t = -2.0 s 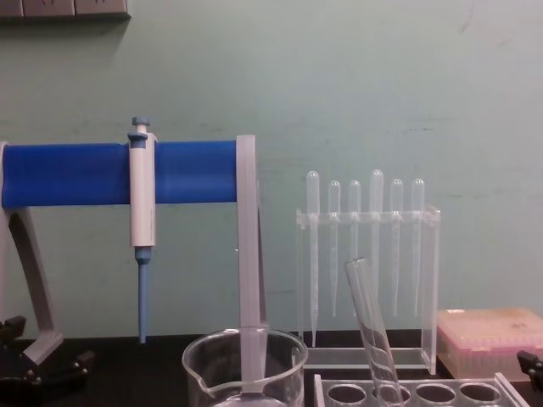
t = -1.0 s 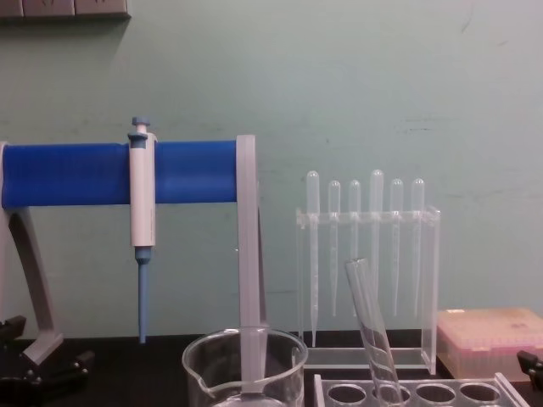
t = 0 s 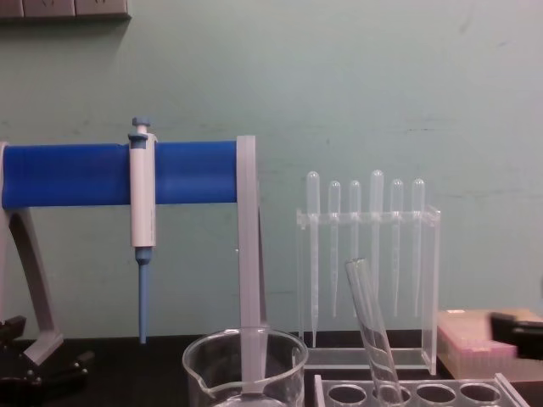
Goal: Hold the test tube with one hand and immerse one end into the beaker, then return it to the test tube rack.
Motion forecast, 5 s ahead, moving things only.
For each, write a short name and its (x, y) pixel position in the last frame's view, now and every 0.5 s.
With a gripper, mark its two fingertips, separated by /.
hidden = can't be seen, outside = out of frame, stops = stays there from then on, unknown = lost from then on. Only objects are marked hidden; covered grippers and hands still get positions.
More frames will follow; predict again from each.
glass test tube: (384, 371) (384, 371) (384, 371) (384, 371) (387, 327) (391, 283) (393, 257) stops
robot's right gripper: (494, 329)/outside (373, 352)/(416, 310) (338, 344)/(377, 305) (350, 332)/(372, 313) (359, 285)/(370, 278) (374, 202)/(386, 196) (372, 205)/(384, 200) stops

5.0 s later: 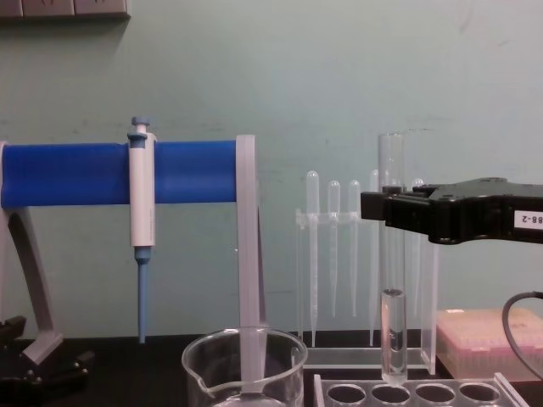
glass test tube: (393, 259) (393, 259) (393, 259) (393, 259) (393, 259) (358, 217) (309, 224) (264, 283) (242, 337) (251, 339) (252, 338)
robot's right gripper: (371, 207)/(384, 202) (371, 207)/(384, 202) (371, 207)/(384, 202) (371, 207)/(384, 202) (371, 207)/(384, 202) (351, 173)/(364, 168) (260, 139)/(274, 135) (225, 216)/(239, 210) (214, 292)/(230, 283) (232, 284)/(247, 276) (230, 287)/(246, 279)

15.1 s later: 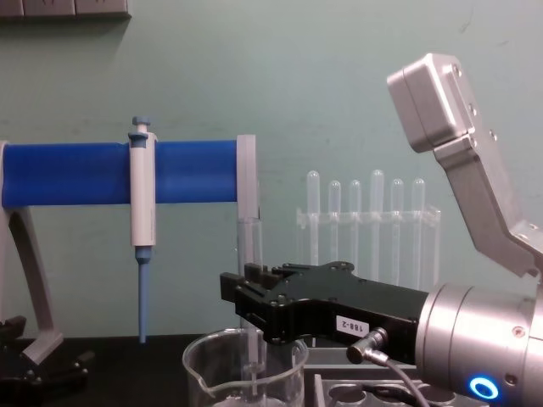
glass test tube: (252, 338) (252, 338) (252, 338) (252, 338) (247, 268) (304, 134) (420, 206) (413, 282) (405, 309) (389, 354) (386, 361)
robot's right gripper: (230, 286)/(246, 278) (230, 286)/(246, 278) (230, 286)/(246, 278) (230, 286)/(246, 278) (225, 209)/(242, 202) (291, 81)/(309, 77) (403, 159)/(419, 153) (393, 231)/(408, 224) (382, 260)/(397, 253) (365, 312)/(380, 303) (357, 344)/(381, 326)

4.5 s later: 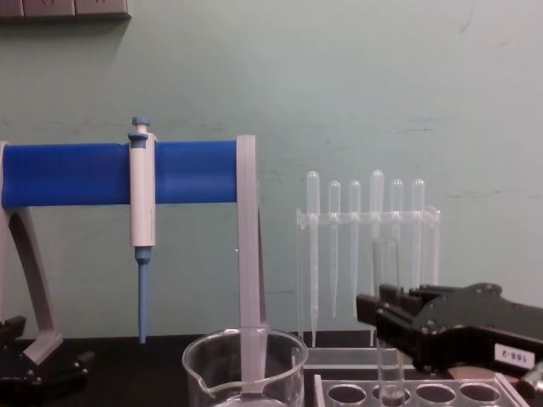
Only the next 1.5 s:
glass test tube: (389, 354) (386, 361) (382, 368) (378, 374)
robot's right gripper: (365, 312)/(380, 303) (357, 344)/(381, 326) (453, 376)/(510, 337) outside

